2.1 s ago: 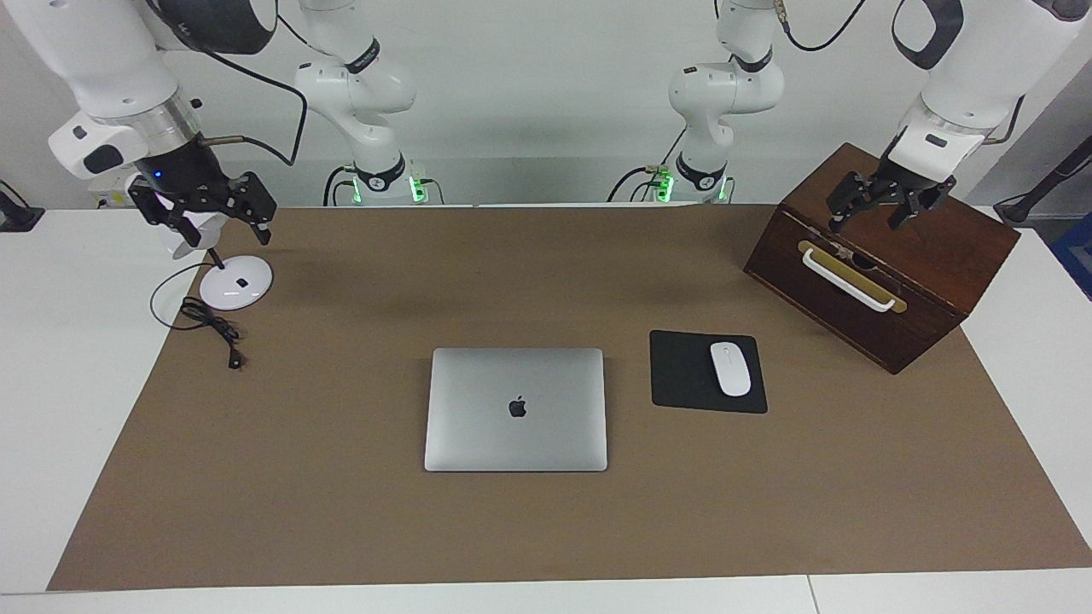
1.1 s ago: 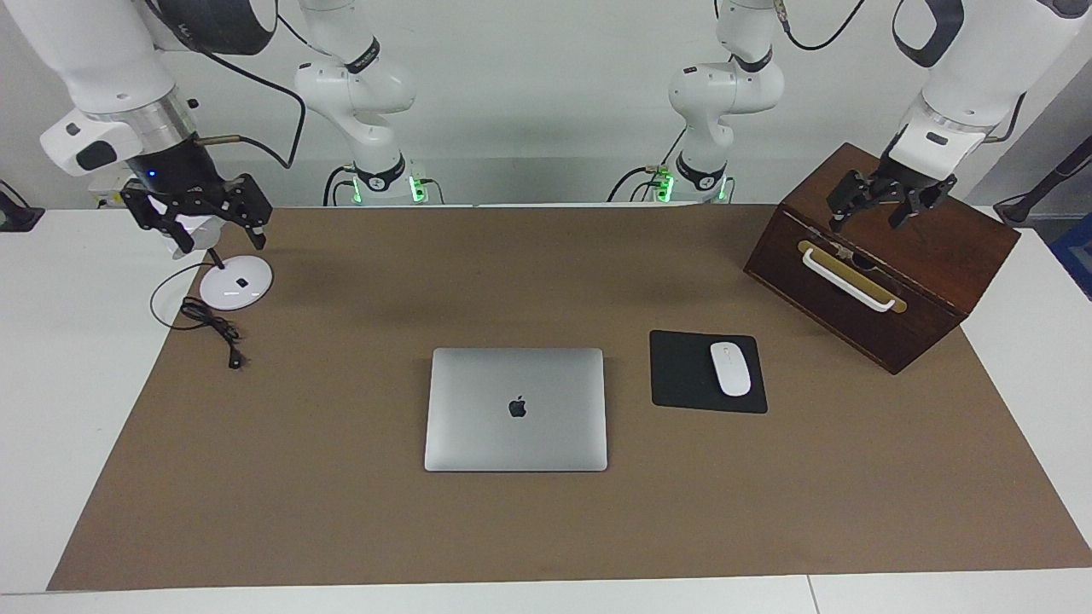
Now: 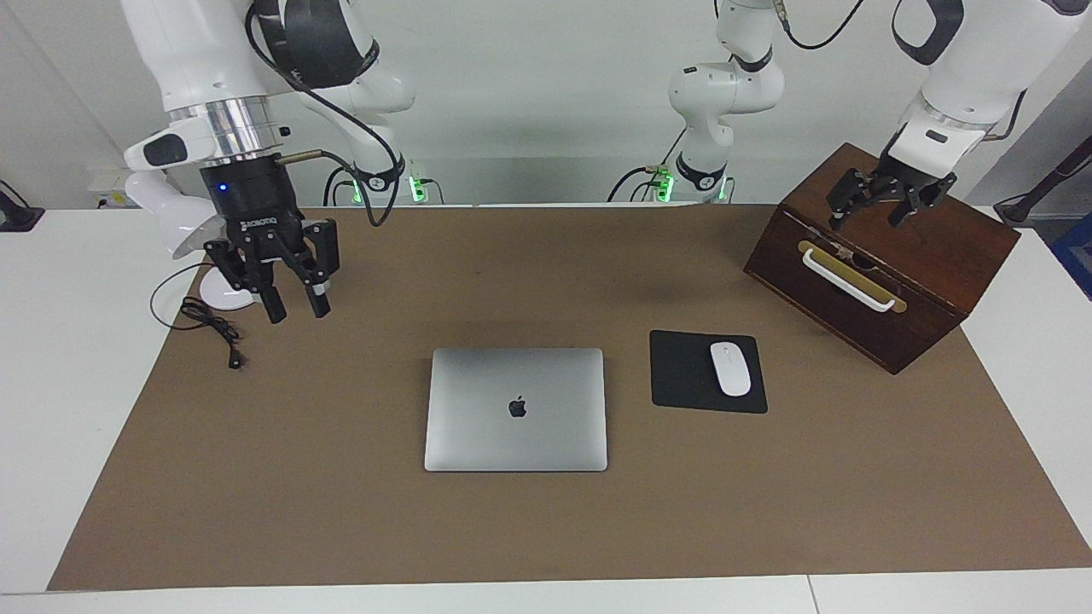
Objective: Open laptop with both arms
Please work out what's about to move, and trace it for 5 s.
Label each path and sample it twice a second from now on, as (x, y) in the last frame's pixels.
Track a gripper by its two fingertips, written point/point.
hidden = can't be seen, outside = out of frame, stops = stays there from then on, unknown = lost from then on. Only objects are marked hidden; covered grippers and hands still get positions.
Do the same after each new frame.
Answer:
robot's left gripper: (838, 225)/(893, 221) (848, 231)/(882, 228) (872, 246)/(872, 246) (878, 270)/(879, 270) (780, 299)/(781, 300) (691, 291)/(692, 292) (634, 307)/(634, 307) (605, 321)/(605, 321) (594, 333)/(594, 333) (588, 350)/(589, 350) (596, 361)/(596, 361)
robot's right gripper: (280, 319)/(318, 314) (324, 310)/(383, 301) (412, 309)/(456, 299) (477, 312)/(511, 299) (537, 285)/(563, 277) (514, 285)/(533, 288) (506, 290)/(524, 299) (506, 303)/(523, 314) (506, 319)/(521, 331) (508, 326)/(521, 335) (509, 336)/(521, 345)

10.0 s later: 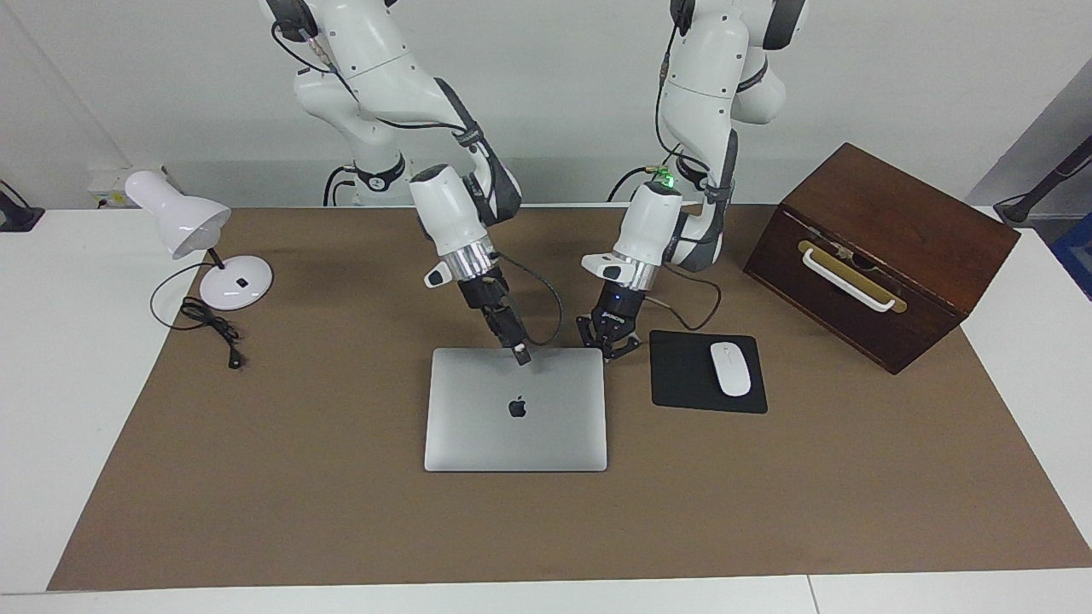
robot's right gripper: (513, 353)/(526, 364) (515, 358)/(528, 370) (521, 370)/(534, 383) (527, 379)/(542, 397) (520, 387)/(537, 413) (501, 397)/(520, 427) (497, 409)/(516, 440) (494, 416)/(512, 448) (494, 412)/(513, 445) (486, 393)/(511, 426) (426, 357)/(461, 384)

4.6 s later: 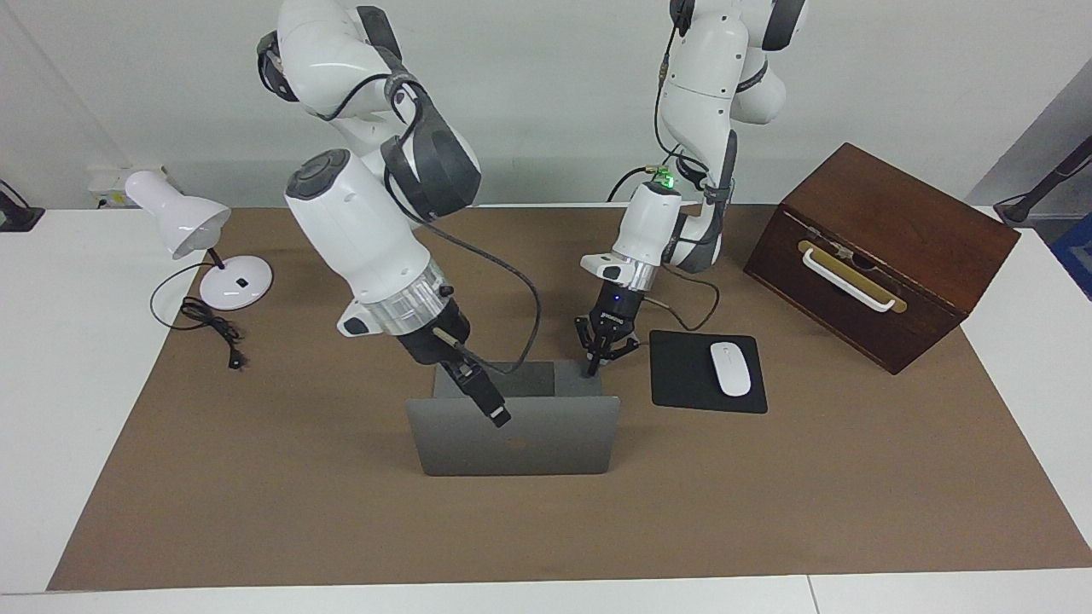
robot's left gripper: (593, 376)/(593, 376) (609, 378)/(610, 378) (632, 358)/(633, 358) (682, 329)/(683, 329) (738, 279)/(781, 284) (791, 243)/(846, 244) (857, 237)/(907, 231) (861, 233)/(913, 227) (851, 225)/(906, 221) (840, 227)/(896, 224) (840, 228)/(895, 225)
robot's right gripper: (475, 387)/(501, 420) (406, 344)/(445, 368) (317, 283)/(378, 288) (209, 250)/(280, 244) (229, 241)/(291, 241) (224, 238)/(286, 240) (231, 238)/(293, 239) (227, 241)/(289, 242) (226, 243)/(288, 243) (223, 246)/(283, 247) (212, 244)/(274, 247)

